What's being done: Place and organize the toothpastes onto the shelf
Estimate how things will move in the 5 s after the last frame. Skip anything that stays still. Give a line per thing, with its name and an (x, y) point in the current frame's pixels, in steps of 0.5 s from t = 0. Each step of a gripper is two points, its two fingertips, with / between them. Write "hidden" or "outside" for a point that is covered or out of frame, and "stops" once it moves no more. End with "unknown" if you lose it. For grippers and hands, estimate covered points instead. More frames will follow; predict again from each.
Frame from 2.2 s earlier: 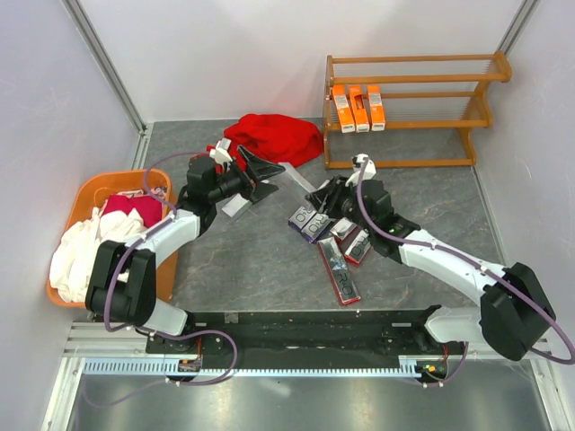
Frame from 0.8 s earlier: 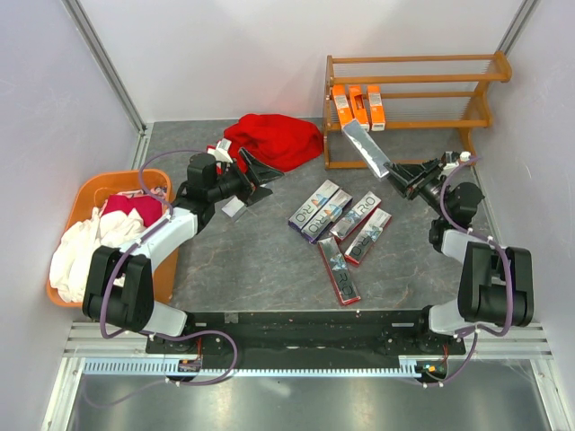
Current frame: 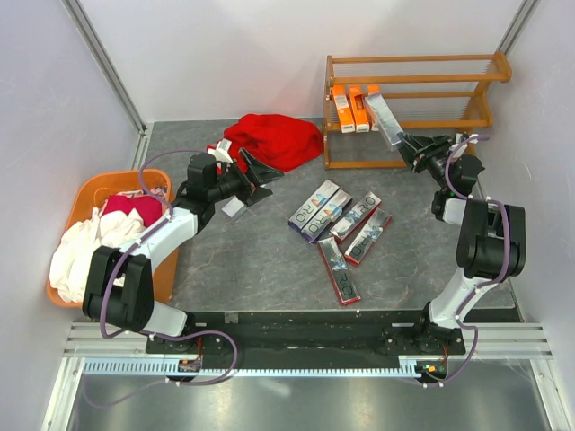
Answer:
silver toothpaste box: (384, 121) (396, 115) (396, 113) (389, 109) stops
silver toothpaste box: (245, 198) (245, 198) (245, 198) (245, 198) (245, 198) (245, 198) (245, 198) (245, 198) (246, 198) (250, 200) (259, 195)
robot's left gripper: (272, 191)/(282, 174) (271, 192)/(282, 176) (271, 192)/(282, 176) (271, 192)/(282, 176) (271, 192)/(282, 176) (268, 196)/(281, 181) (252, 186)/(273, 176) (245, 184)/(272, 183) (242, 188)/(268, 191) (249, 191)/(264, 193) (255, 192)/(268, 189)
robot's right gripper: (400, 135)/(397, 142) (408, 127)/(405, 135) (409, 124)/(406, 132) (397, 120)/(395, 129) (390, 119)/(388, 128) (390, 119)/(384, 139) (398, 144)/(391, 164) (389, 162)/(391, 182) (388, 175)/(399, 193) (386, 182)/(399, 199) (373, 181)/(390, 195)

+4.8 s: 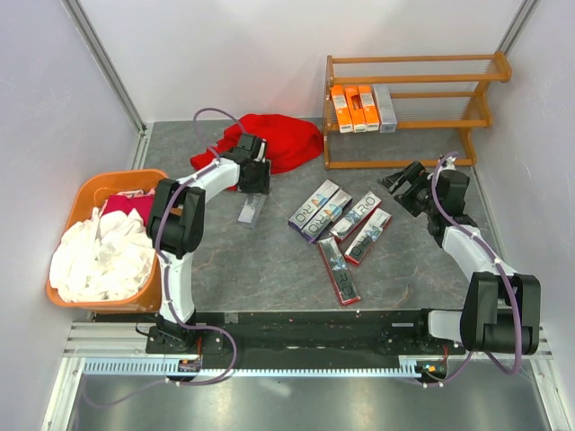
silver toothpaste box: (255, 202) (264, 187) (266, 188) (265, 185) (264, 181) (263, 180) (265, 179) (278, 172) (306, 165) (359, 144) (390, 138)
robot's left gripper: (254, 193)/(268, 193) (262, 178)/(273, 173) (263, 184)/(266, 174) (263, 179)/(263, 169) (265, 176)/(262, 166) (264, 174)/(261, 164) (266, 178)/(259, 158) (266, 179)/(260, 158) (266, 180)/(261, 160) stops
robot's right gripper: (380, 181)/(395, 196) (363, 179)/(383, 190) (333, 188)/(359, 191) (281, 216)/(310, 208) (263, 214)/(289, 205) (265, 205)/(278, 200) (268, 202)/(280, 198) (283, 185)/(294, 184) (314, 179)/(320, 183) (371, 161)/(370, 168) (398, 155)/(396, 163)

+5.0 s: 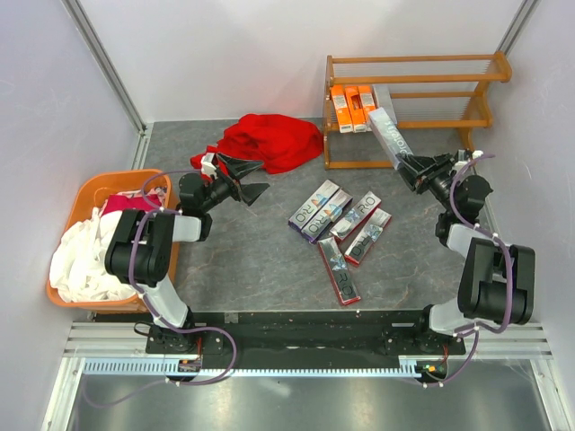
silver toothpaste box: (391, 137) (402, 123) (409, 113) (407, 108) (400, 108) stops
purple toothpaste box: (314, 205) (314, 205) (314, 205) (314, 205) (314, 205) (314, 205) (314, 205) (314, 205) (313, 205) (310, 204) (300, 200)
robot's left gripper: (268, 183)/(263, 163) (268, 184)/(263, 163) (269, 184)/(264, 164) (270, 185)/(265, 165) (270, 185)/(265, 166) (270, 186)/(265, 167) (269, 183)/(276, 165) (295, 178)/(320, 175) (301, 201)/(326, 207) (304, 201)/(326, 206) (301, 196)/(320, 198)
robot's right gripper: (398, 155)/(396, 163) (408, 136)/(405, 144) (417, 122)/(414, 130) (405, 118)/(403, 127) (399, 119)/(397, 128) (400, 115)/(395, 135) (406, 140)/(404, 160) (397, 164)/(403, 183) (389, 189)/(399, 207) stops

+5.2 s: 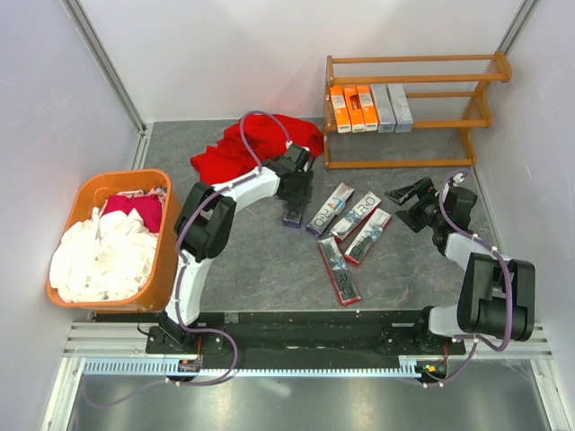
purple toothpaste box: (297, 199) (294, 199) (285, 199) (280, 193) (281, 179) (282, 177) (285, 178) (315, 179) (360, 180) (383, 172) (390, 175)
robot's left gripper: (290, 199)/(308, 201) (294, 196)/(307, 197) (272, 202)/(282, 196) (280, 195)/(282, 185) (283, 183)/(282, 173) (283, 183)/(282, 172) (284, 186)/(281, 167) (278, 184)/(282, 166) (267, 181)/(278, 166) stops
robot's right gripper: (387, 193)/(397, 212) (383, 198)/(394, 216) (348, 196)/(367, 205) (304, 201)/(330, 201) (272, 216)/(298, 211) (280, 206)/(291, 204) (282, 205)/(293, 203) (310, 191)/(319, 193) (361, 197)/(362, 204) (388, 191)/(387, 197) (397, 194)/(397, 200)

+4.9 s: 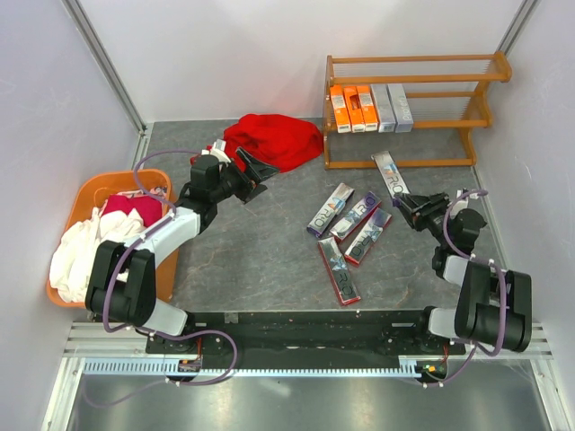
purple toothpaste box: (391, 177) (388, 166) (384, 149) stops
purple toothpaste box: (330, 210) (330, 210) (330, 210) (330, 210) (330, 210) (330, 210) (330, 210) (330, 210) (330, 210) (327, 209) (319, 205)
robot's left gripper: (266, 186)/(278, 170) (266, 186)/(278, 170) (266, 187)/(279, 171) (266, 188)/(279, 173) (265, 189)/(279, 175) (268, 185)/(287, 174) (298, 188)/(324, 189) (316, 196)/(342, 203) (322, 204)/(346, 212) (325, 206)/(341, 212) (317, 197)/(332, 201)
robot's right gripper: (397, 194)/(397, 201) (390, 180)/(390, 186) (384, 163)/(383, 170) (383, 155)/(382, 162) (380, 155)/(381, 175) (380, 166)/(385, 187) (388, 171)/(400, 190) (393, 182)/(409, 199) (391, 190)/(407, 208) (387, 192)/(403, 209) (370, 196)/(388, 210)

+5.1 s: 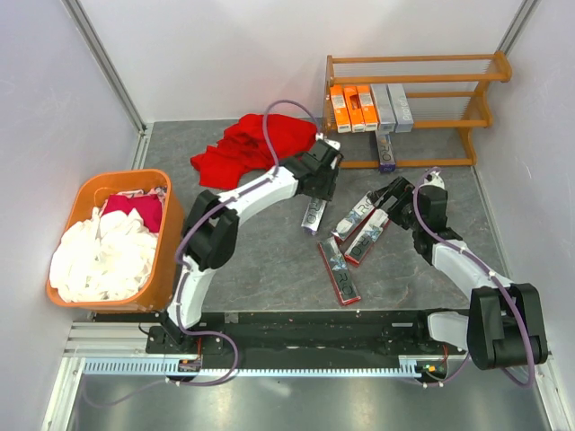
purple toothpaste box: (317, 205) (283, 189) (281, 177) (281, 171) (281, 172) (290, 172) (325, 170) (364, 172) (394, 164) (403, 160) (407, 154)
robot's left gripper: (315, 193)/(329, 197) (277, 187)/(285, 180) (279, 175)/(279, 165) (281, 173)/(279, 163) (281, 173)/(279, 162) (282, 182)/(280, 161) (275, 180)/(280, 162) (274, 184)/(280, 166) stops
robot's right gripper: (369, 195)/(387, 209) (350, 190)/(370, 200) (303, 206)/(330, 203) (284, 206)/(311, 200) (289, 199)/(302, 196) (292, 194)/(304, 193) (328, 192)/(336, 197) (374, 191)/(377, 198) (398, 188)/(399, 196) (406, 175)/(406, 183) (412, 163)/(410, 172)

